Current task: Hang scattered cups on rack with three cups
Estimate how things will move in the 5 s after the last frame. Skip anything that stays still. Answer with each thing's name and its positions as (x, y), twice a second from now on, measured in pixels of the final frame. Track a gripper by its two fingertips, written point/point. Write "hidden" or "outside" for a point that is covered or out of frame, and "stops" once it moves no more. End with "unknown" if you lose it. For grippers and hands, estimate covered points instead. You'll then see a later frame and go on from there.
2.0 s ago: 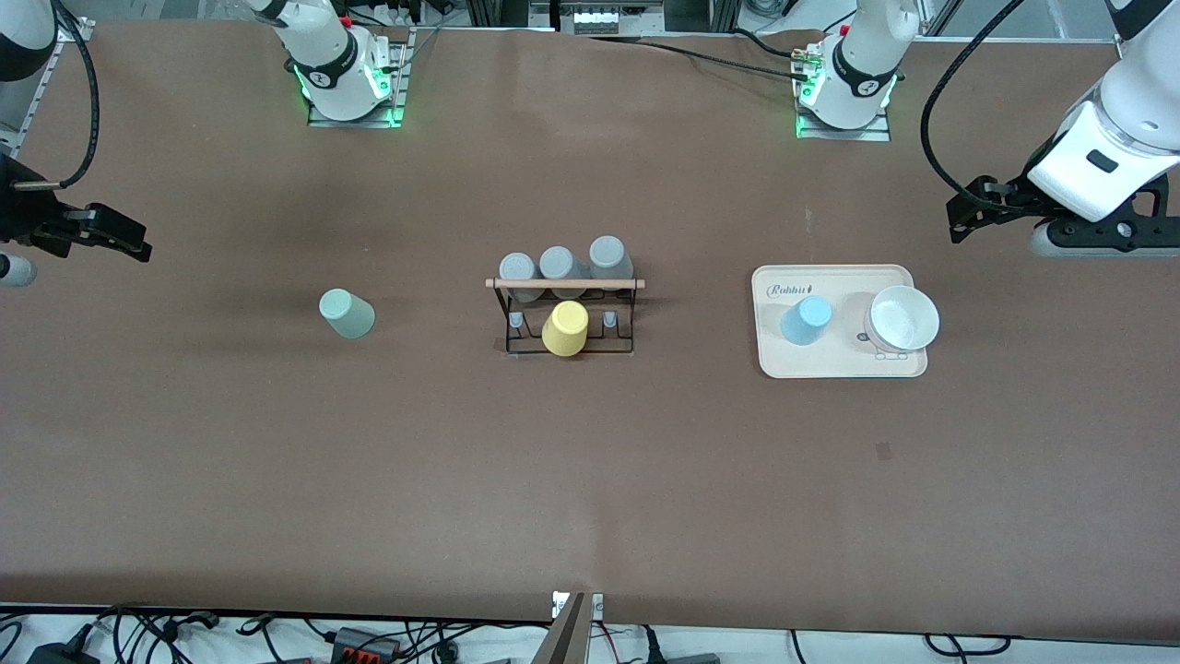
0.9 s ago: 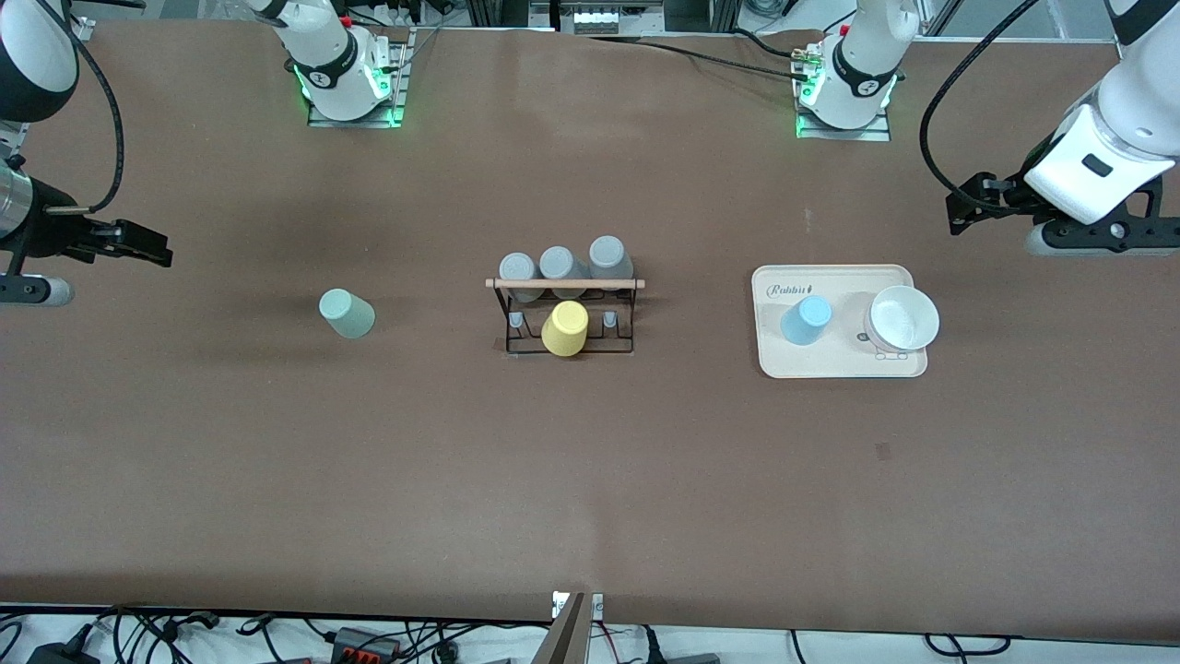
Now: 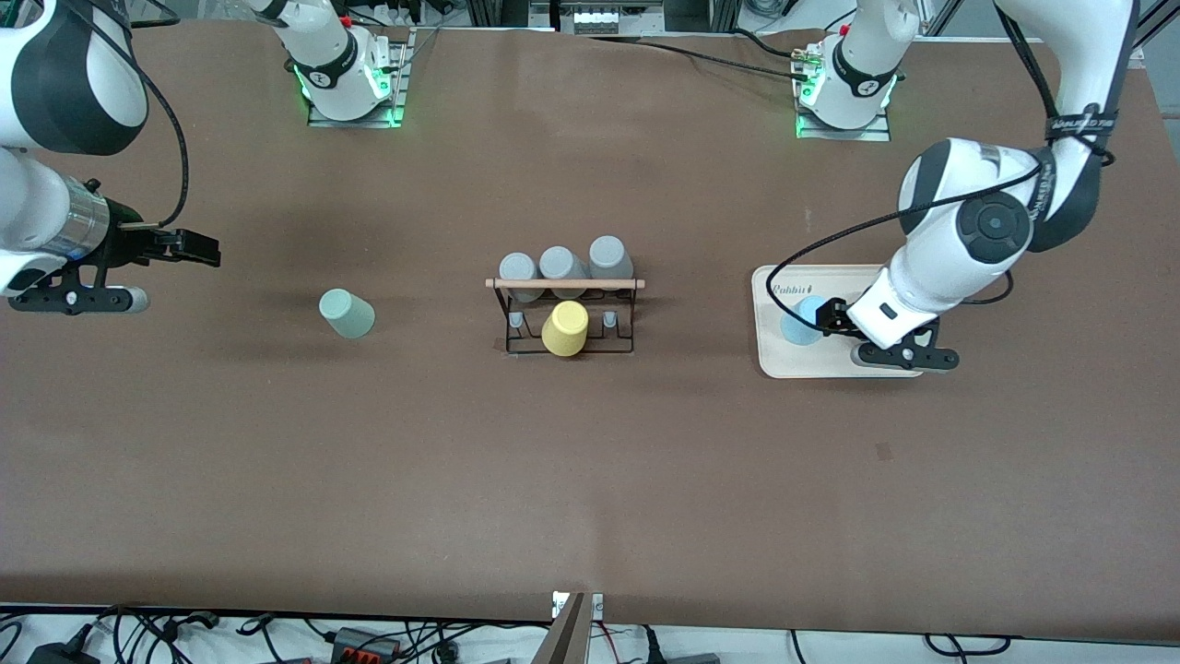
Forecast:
light blue cup: (806, 319) (806, 319) (806, 319) (806, 320) (807, 322) (808, 325) hidden hidden (624, 337) (607, 325) hidden
robot's left gripper: (828, 331)/(885, 336) (809, 329)/(860, 334) (802, 324)/(853, 328) (786, 325)/(834, 330) (787, 323)/(826, 327) (794, 325)/(829, 329) (753, 333)/(794, 341) (636, 335)/(676, 343) (602, 326)/(643, 336) (589, 314)/(628, 325) (595, 317)/(633, 328)
robot's right gripper: (150, 259)/(214, 260) (176, 246)/(236, 246) (178, 239)/(239, 239) (180, 238)/(240, 239) (182, 237)/(242, 238) (180, 238)/(240, 238) (180, 238)/(240, 237) (172, 236)/(230, 234) (173, 236)/(230, 234) (190, 239)/(246, 234) (202, 239)/(258, 233)

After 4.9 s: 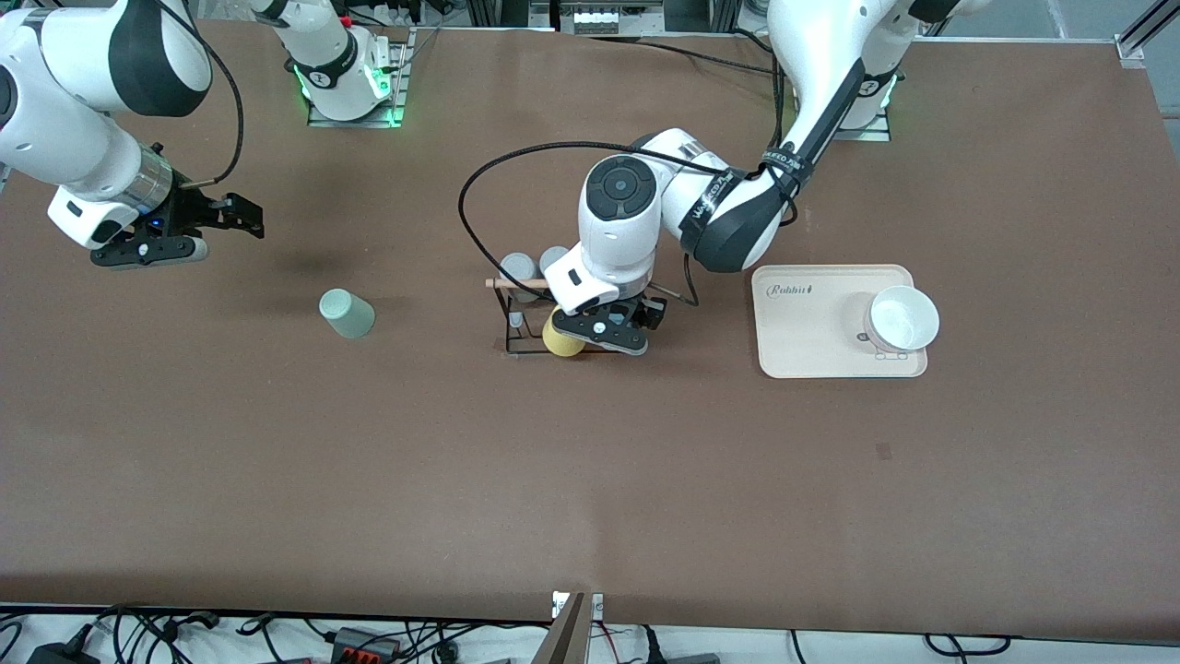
robot's left gripper: (595, 318)/(633, 328) (599, 323)/(637, 333) (597, 327)/(634, 337) (596, 327)/(632, 337) (590, 323)/(633, 335) (591, 326)/(643, 339) (606, 324)/(663, 336) (748, 340)/(817, 343) (905, 342)/(979, 351) (909, 295)/(981, 314) (971, 261)/(1046, 269)
robot's right gripper: (201, 239)/(258, 233) (202, 239)/(258, 233) (201, 240)/(258, 233) (203, 240)/(260, 233) (205, 240)/(262, 233) (206, 240)/(262, 233) (206, 240)/(263, 233) (214, 242)/(271, 234) (243, 276)/(298, 266) (280, 312)/(331, 302) (288, 317)/(338, 308)

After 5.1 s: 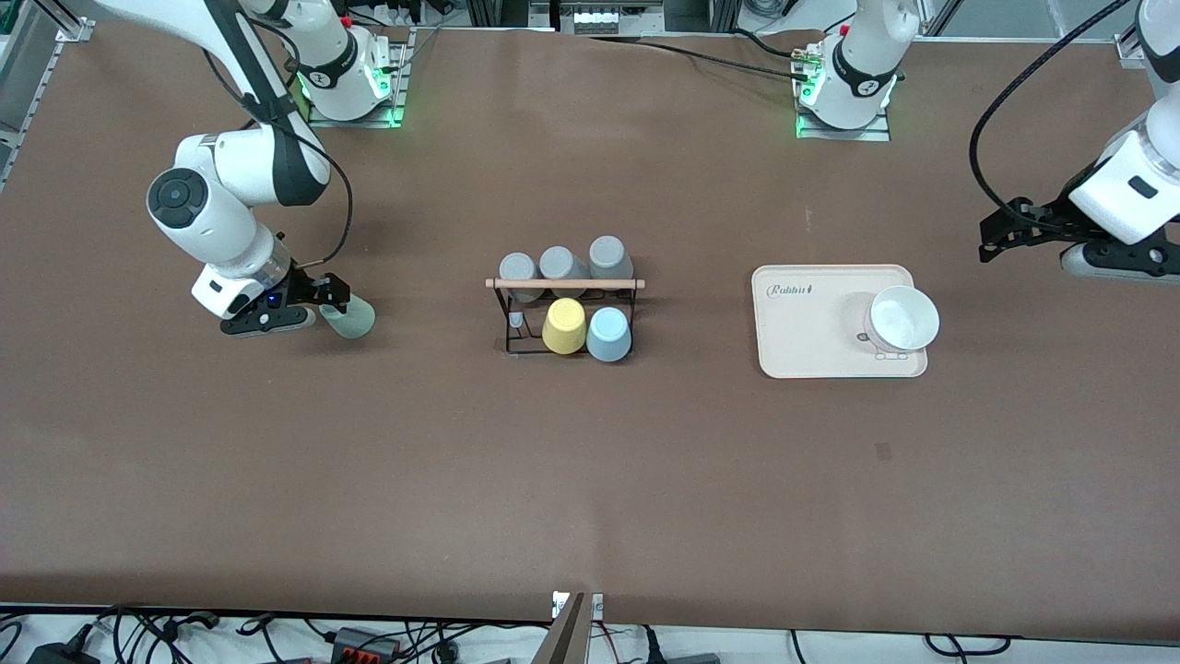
mint green cup: (347, 314) (347, 314) (347, 314) (344, 315) (344, 317) (392, 320) (438, 323) (468, 325) (497, 327) (519, 329) (522, 330)
robot's left gripper: (983, 257)/(1057, 264) (1006, 248)/(1081, 252) (1009, 241)/(1085, 245) (1007, 240)/(1082, 244) (1006, 240)/(1082, 244) (1007, 240)/(1082, 244) (1003, 240)/(1079, 245) (1013, 243)/(1089, 246) stops
robot's right gripper: (291, 317)/(340, 309) (307, 315)/(356, 309) (312, 317)/(360, 310) (324, 317)/(357, 313) (312, 317)/(347, 312) (332, 313)/(372, 317) (418, 313)/(458, 322) (473, 313)/(511, 323) (490, 319)/(527, 330) stops

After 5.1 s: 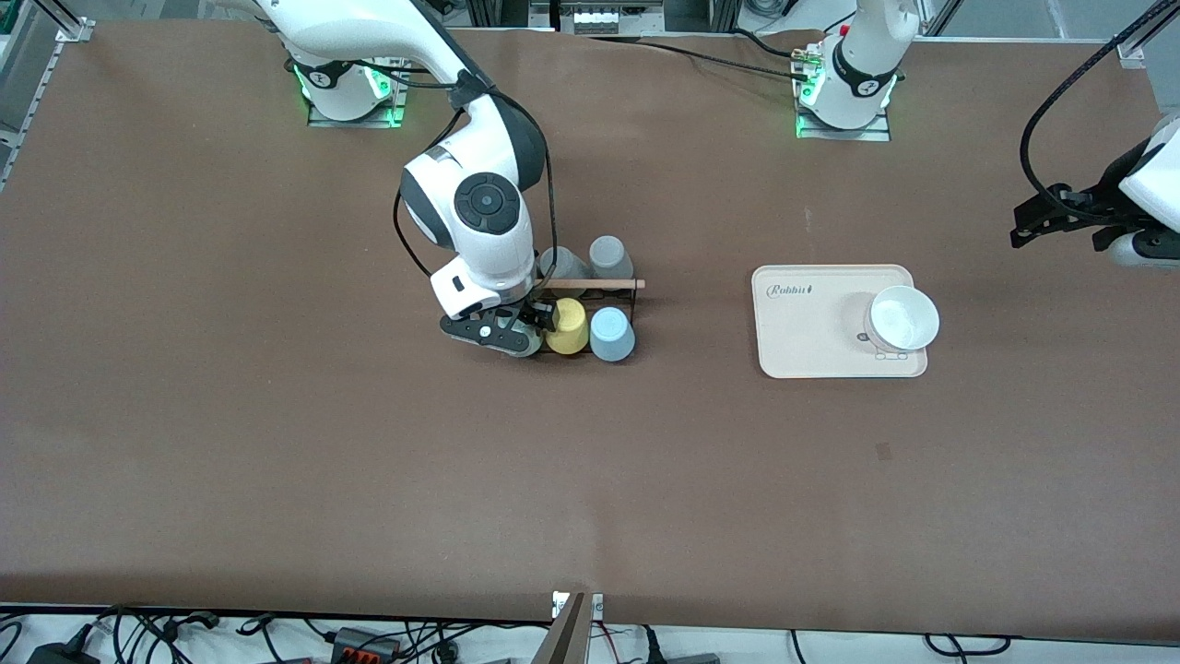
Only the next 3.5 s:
robot's left gripper: (1016, 241)/(1092, 245) (1015, 241)/(1092, 245) (1000, 235)/(1076, 241) (999, 238)/(1076, 244) (994, 239)/(1072, 246) stops
robot's right gripper: (487, 317)/(536, 330) (468, 316)/(521, 330) (346, 311)/(406, 321) (175, 289)/(240, 290) (49, 246)/(122, 254) (42, 225)/(116, 233) (56, 232)/(128, 239) (64, 234)/(134, 241)

